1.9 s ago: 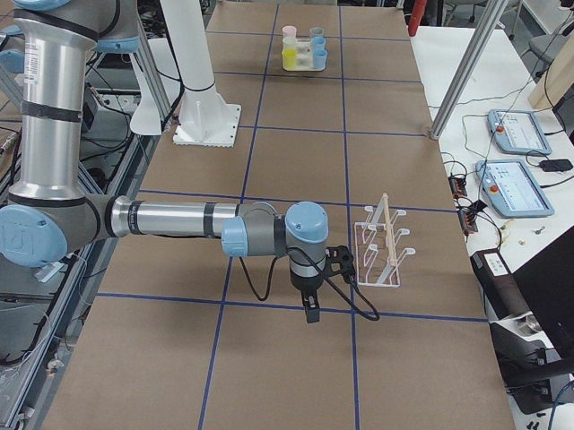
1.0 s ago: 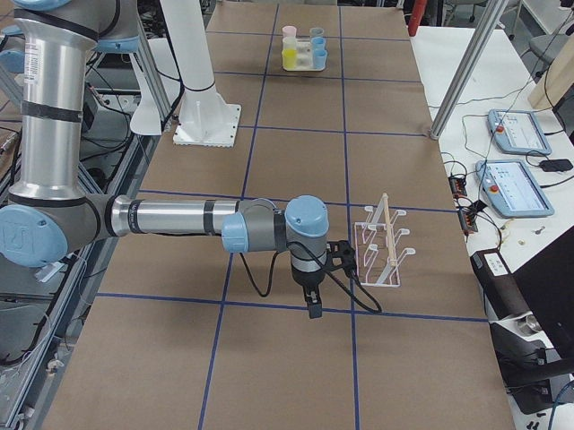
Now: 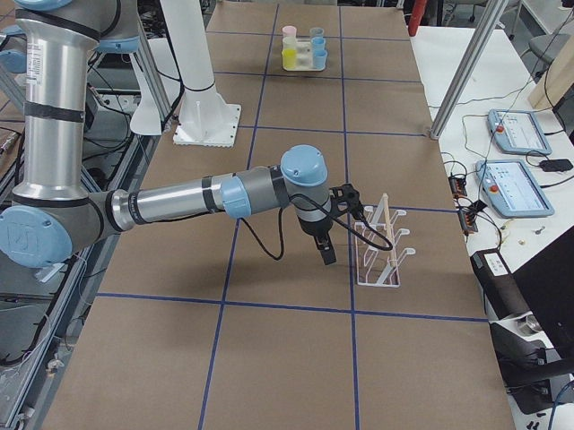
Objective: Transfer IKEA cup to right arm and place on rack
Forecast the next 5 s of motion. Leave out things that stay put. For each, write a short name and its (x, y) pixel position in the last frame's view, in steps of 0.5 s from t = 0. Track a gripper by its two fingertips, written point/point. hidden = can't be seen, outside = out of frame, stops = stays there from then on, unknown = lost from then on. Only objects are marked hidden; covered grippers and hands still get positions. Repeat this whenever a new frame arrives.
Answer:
grey cup: (317, 35) (317, 35) (317, 35) (317, 35) (317, 35) (317, 35) (318, 33) (325, 27) (332, 20) stops
robot's left gripper: outside outside outside/(323, 2) (328, 14)/(319, 20) (325, 23)/(317, 30) (324, 28)/(316, 34) (321, 34)/(320, 34) (325, 31)/(325, 31) (334, 17)/(334, 17) (340, 2)/(339, 2) (333, 9)/(333, 9)
robot's right gripper: (318, 231)/(329, 258) (325, 195)/(338, 221) (324, 172)/(335, 196) (319, 159)/(328, 181) (318, 157)/(328, 180) (318, 158)/(327, 180) (318, 158)/(328, 181) (319, 157)/(328, 179) (323, 145)/(334, 166) (325, 117)/(341, 135) (323, 97)/(341, 111)

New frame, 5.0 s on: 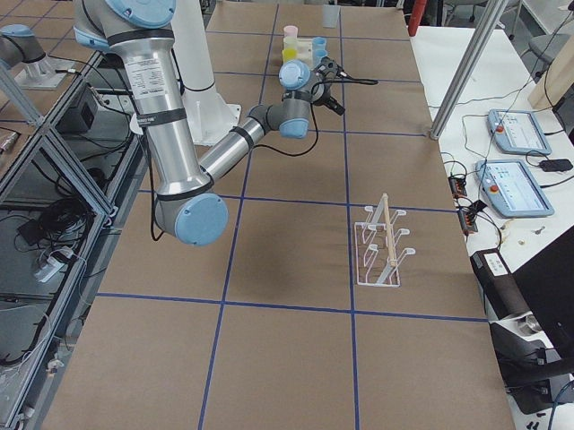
grey cup: (330, 16) (321, 30) (312, 44) (310, 54) (310, 61) (310, 69) (310, 71) (310, 71) (311, 73) (313, 76) (321, 85)
robot's left gripper: (333, 10)/(333, 10) (321, 33)/(321, 33) (312, 47)/(312, 47) (313, 52)/(313, 52) (314, 62)/(314, 62) (311, 68)/(311, 68) (311, 70)/(311, 70) (311, 70)/(311, 70) (311, 70)/(311, 70) (314, 68)/(313, 65) (326, 59)/(323, 56)
robot's right gripper: (323, 97)/(341, 111) (312, 86)/(331, 96) (304, 81)/(323, 87) (297, 80)/(317, 86) (296, 79)/(316, 85) (296, 78)/(316, 84) (297, 78)/(317, 84) (297, 79)/(317, 85) (300, 80)/(314, 84) (300, 81)/(314, 85) (309, 93)/(323, 97)

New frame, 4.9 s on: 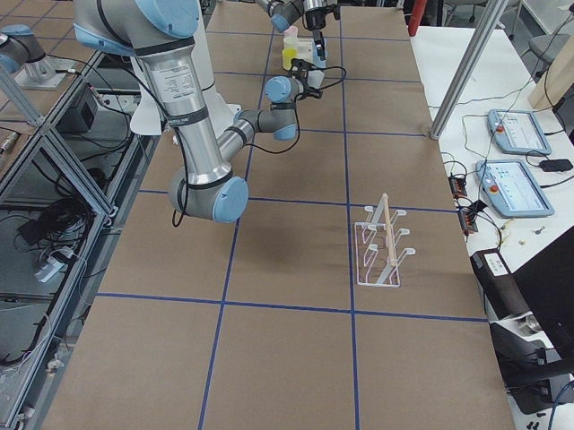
grey cup: (315, 79) (339, 103) (364, 126) (389, 162) (409, 193) (411, 209) (413, 226) (411, 230) (409, 232) (406, 234) (404, 236)
robot's left gripper: (323, 62)/(320, 58) (335, 44)/(329, 47) (338, 22)/(329, 29) (337, 14)/(327, 21) stops
robot's right gripper: (305, 87)/(318, 92) (329, 109)/(343, 113) (359, 133)/(375, 131) (388, 174)/(408, 164) (404, 211)/(425, 198) (410, 236)/(430, 224) (409, 240)/(427, 227) (406, 242)/(424, 230) (404, 246)/(421, 233) (402, 244)/(419, 231) (401, 242)/(418, 229)

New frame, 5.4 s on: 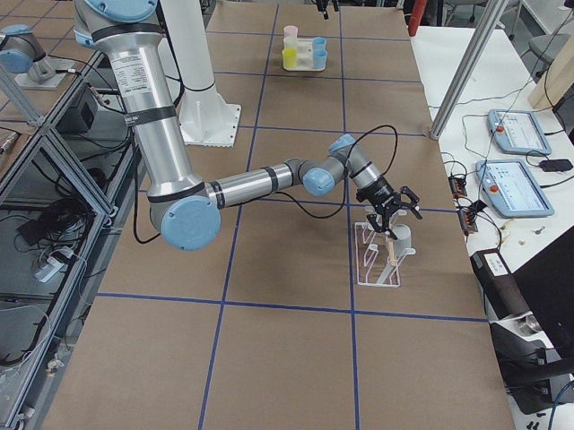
light blue cup: (318, 45) (318, 45) (318, 45) (318, 45) (318, 45) (318, 45) (318, 45) (321, 42) (319, 39) (315, 37) (310, 36)
robot's left gripper: (336, 14)/(326, 21) (336, 14)/(327, 21) (335, 15)/(326, 22) (334, 19)/(325, 26) (329, 32)/(321, 39) (326, 38)/(318, 44) (324, 42)/(321, 44) (323, 41)/(323, 41) (329, 25)/(329, 25) (327, 10)/(327, 11) (317, 23)/(316, 23)
robot's right gripper: (399, 238)/(419, 222) (398, 216)/(421, 198) (376, 181)/(402, 172) (347, 132)/(366, 138) (332, 119)/(349, 127) (329, 120)/(347, 128) (328, 120)/(346, 128) (328, 120)/(345, 128) (323, 119)/(341, 127) (316, 112)/(335, 120) (304, 103)/(323, 110)

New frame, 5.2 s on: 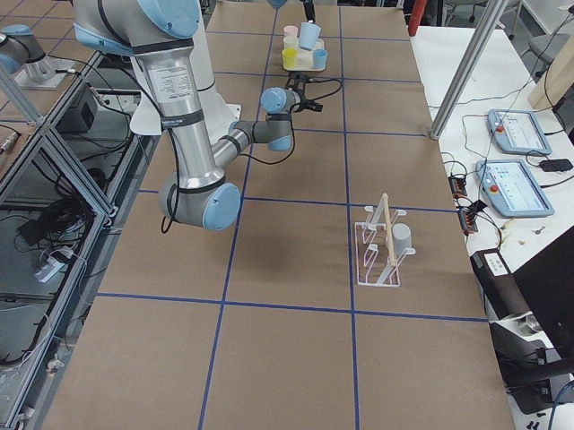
light blue cup: (309, 36) (303, 56) (302, 66) (302, 71) (303, 76) (303, 80) (303, 81) (303, 81) (303, 81) (305, 81) (318, 89)
robot's left gripper: (313, 33)/(313, 33) (305, 56)/(305, 56) (304, 66)/(304, 66) (306, 70)/(306, 70) (307, 76)/(307, 76) (306, 78)/(306, 77) (304, 78)/(304, 78) (304, 78)/(304, 78) (304, 78)/(304, 78) (304, 78)/(304, 78) (308, 74)/(306, 69)
robot's right gripper: (300, 100)/(319, 106) (294, 93)/(313, 99) (291, 88)/(310, 94) (289, 88)/(309, 94) (289, 87)/(308, 94) (290, 87)/(309, 93) (291, 87)/(309, 93) (291, 87)/(309, 93) (293, 87)/(308, 92) (294, 87)/(308, 92) (297, 90)/(311, 94)

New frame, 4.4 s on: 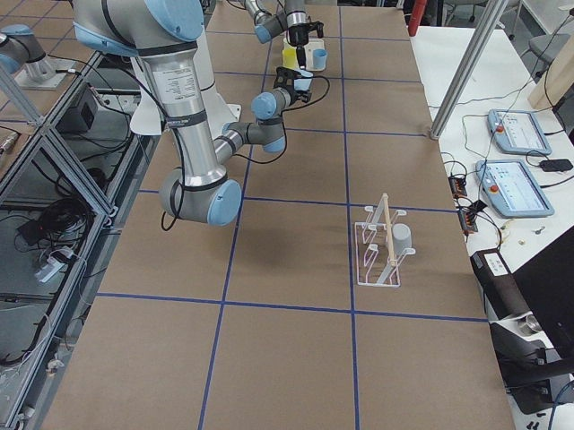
light blue cup: (303, 81) (316, 89) (330, 97) (347, 110) (369, 131) (387, 168) (403, 210) (411, 230) (415, 239) (416, 246) (414, 251)
robot's left gripper: (304, 78)/(304, 78) (307, 75)/(305, 71) (324, 62)/(320, 63) (335, 33)/(328, 40) (342, 13)/(333, 24) (344, 8)/(334, 19) stops
robot's right gripper: (294, 87)/(308, 92) (296, 89)/(310, 94) (315, 104)/(329, 108) (337, 118)/(352, 119) (361, 139)/(379, 133) (387, 178)/(407, 165) (399, 222)/(420, 209) (411, 248)/(430, 235) (411, 249)/(430, 235) (412, 255)/(431, 242) (410, 260)/(428, 247)

